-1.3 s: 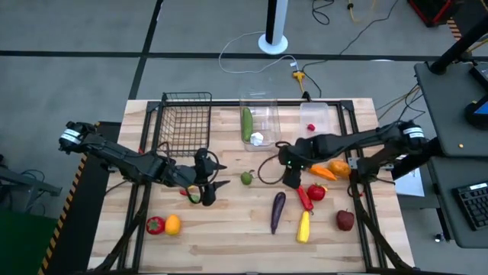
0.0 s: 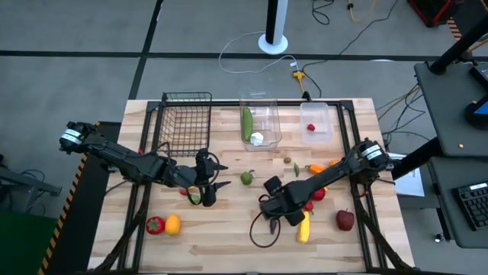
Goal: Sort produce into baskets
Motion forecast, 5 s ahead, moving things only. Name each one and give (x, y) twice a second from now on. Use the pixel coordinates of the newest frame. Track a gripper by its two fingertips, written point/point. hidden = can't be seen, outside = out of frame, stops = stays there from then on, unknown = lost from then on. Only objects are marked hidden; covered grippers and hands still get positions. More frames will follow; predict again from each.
purple eggplant: (278, 211) (270, 182) (262, 154) (257, 126) (259, 113) (262, 116) hidden hidden hidden hidden hidden
robot's left gripper: (228, 169)/(231, 181) (228, 169)/(231, 181) (225, 169)/(227, 181) (215, 183)/(216, 194) (199, 189)/(203, 198) (198, 192)/(202, 201) (190, 207)/(195, 215) (176, 222)/(184, 229) (169, 218)/(177, 224) stops
robot's right gripper: (283, 208)/(275, 197) (280, 203)/(276, 196) (272, 191)/(270, 184) (266, 130)/(270, 125) (267, 122)/(271, 118) (264, 121)/(271, 116) (263, 121)/(270, 115) (257, 131)/(262, 124) (255, 136)/(260, 129) stops

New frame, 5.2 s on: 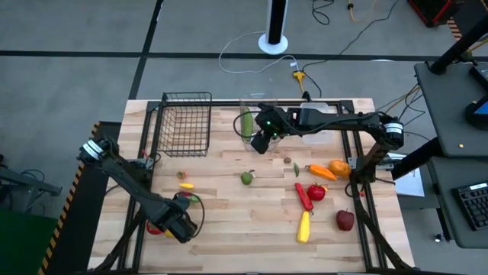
orange oval fruit: (172, 228) hidden hidden hidden hidden hidden hidden (181, 121) (185, 121) (195, 115) (197, 113)
robot's left gripper: (170, 219)/(181, 227) (172, 222)/(181, 231) (168, 225)/(175, 236) (181, 222)/(187, 233) (202, 195)/(207, 207) (193, 148)/(199, 159) (189, 113)/(196, 123) (186, 116)/(193, 123) (185, 113)/(192, 122) (186, 108)/(194, 118) (198, 111)/(205, 123)
robot's right gripper: (255, 136)/(260, 129) (254, 137)/(260, 129) (254, 136)/(260, 129) (254, 137)/(260, 129) (258, 138)/(263, 131) (268, 139)/(273, 132) (272, 141)/(277, 133) (276, 140)/(281, 132) (274, 140)/(280, 132) (273, 141)/(279, 134) (296, 169)/(304, 162)

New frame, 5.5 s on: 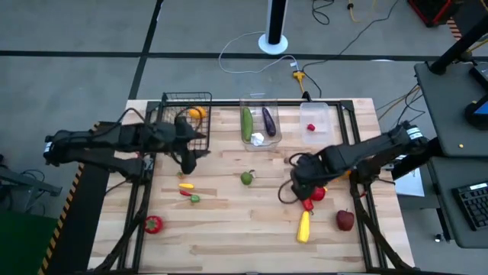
red pomegranate: (316, 192) (316, 192) (316, 192) (316, 192) (315, 192) (315, 192) (305, 189) (278, 185) (259, 189) (246, 193) (244, 194)
robot's left gripper: (207, 138)/(210, 151) (212, 155)/(214, 169) (212, 161)/(214, 176) (216, 164)/(219, 178) (215, 162)/(219, 176) (215, 162)/(219, 176) (215, 161)/(219, 175) (228, 185)/(226, 200) (237, 186)/(235, 202) (239, 184)/(237, 202) (243, 186)/(241, 204)
robot's right gripper: (309, 188)/(317, 182) (314, 191)/(326, 182) (311, 194)/(324, 185) (309, 196)/(323, 188) (309, 195)/(321, 188) (309, 194)/(320, 188) (306, 188)/(317, 182) (274, 187)/(280, 177) (252, 198)/(254, 184) (247, 201)/(248, 186) (246, 202)/(246, 186)

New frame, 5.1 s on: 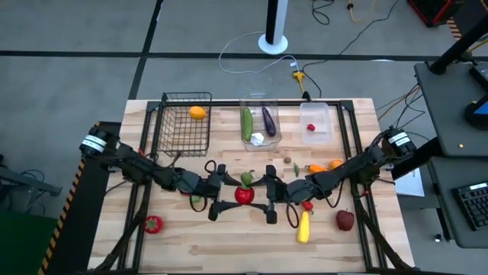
red pomegranate: (244, 195) (245, 194) (227, 170) (209, 147) (197, 132) (189, 123) (184, 122) (181, 125) (179, 128) hidden hidden
robot's left gripper: (244, 186)/(242, 204) (244, 187)/(242, 203) (242, 187)/(240, 202) (214, 150)/(220, 162) (182, 116)/(193, 125) (175, 117)/(185, 126) (178, 122)/(187, 131) (177, 122)/(187, 132) (176, 117)/(187, 128) (196, 112)/(206, 125) (212, 130)/(216, 149)
robot's right gripper: (246, 202)/(246, 186) (246, 202)/(246, 186) (247, 202)/(248, 182) (254, 177)/(258, 158) (253, 160)/(259, 144) (254, 155)/(260, 139) (255, 148)/(261, 133) (254, 150)/(260, 136) (254, 151)/(260, 137) (264, 152)/(273, 140) (287, 160)/(298, 150)

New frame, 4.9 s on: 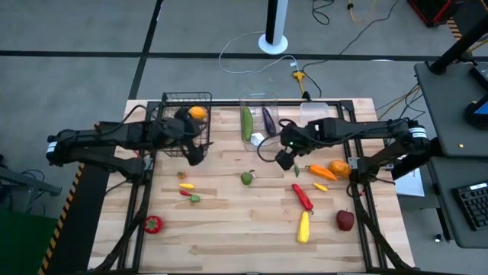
robot's left gripper: (208, 125)/(214, 142) (221, 142)/(221, 160) (221, 142)/(221, 160) (221, 141)/(221, 159) (221, 141)/(221, 159) (221, 141)/(222, 159) (222, 140)/(223, 158) (222, 140)/(223, 158) (217, 129)/(222, 147) (210, 119)/(219, 134) (217, 139)/(222, 154)
robot's right gripper: (282, 157)/(293, 146) (292, 172)/(297, 158) (288, 165)/(291, 153) (285, 166)/(288, 156) (285, 164)/(286, 159) (283, 163)/(284, 160) (289, 131)/(291, 129) (314, 118)/(317, 117) (310, 119)/(313, 118) (312, 115)/(317, 113) (303, 117)/(310, 115)

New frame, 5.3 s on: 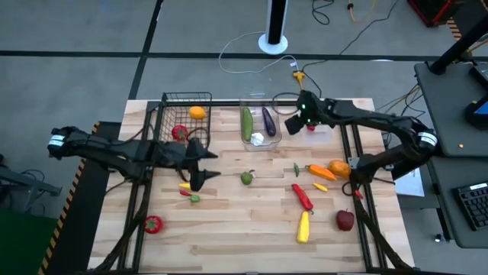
small green pepper: (194, 199) (194, 199) hidden hidden hidden hidden hidden hidden hidden hidden (242, 183)
robot's left gripper: (218, 159)/(220, 174) (218, 188)/(221, 202) (189, 190)/(197, 204) (189, 190)/(195, 205) (193, 191)/(197, 206) (192, 191)/(196, 206) (192, 192)/(197, 207) (195, 197)/(196, 202) (229, 194)/(229, 198) (248, 187)/(249, 192) (241, 183)/(242, 188)
robot's right gripper: (292, 121)/(298, 117) (279, 142)/(284, 136) (279, 143)/(283, 137) (279, 142)/(284, 136) (279, 142)/(284, 136) (279, 142)/(284, 136) (279, 143)/(284, 136) (280, 143)/(284, 137) (275, 149)/(279, 142) (263, 165)/(265, 156) (265, 180)/(265, 169)

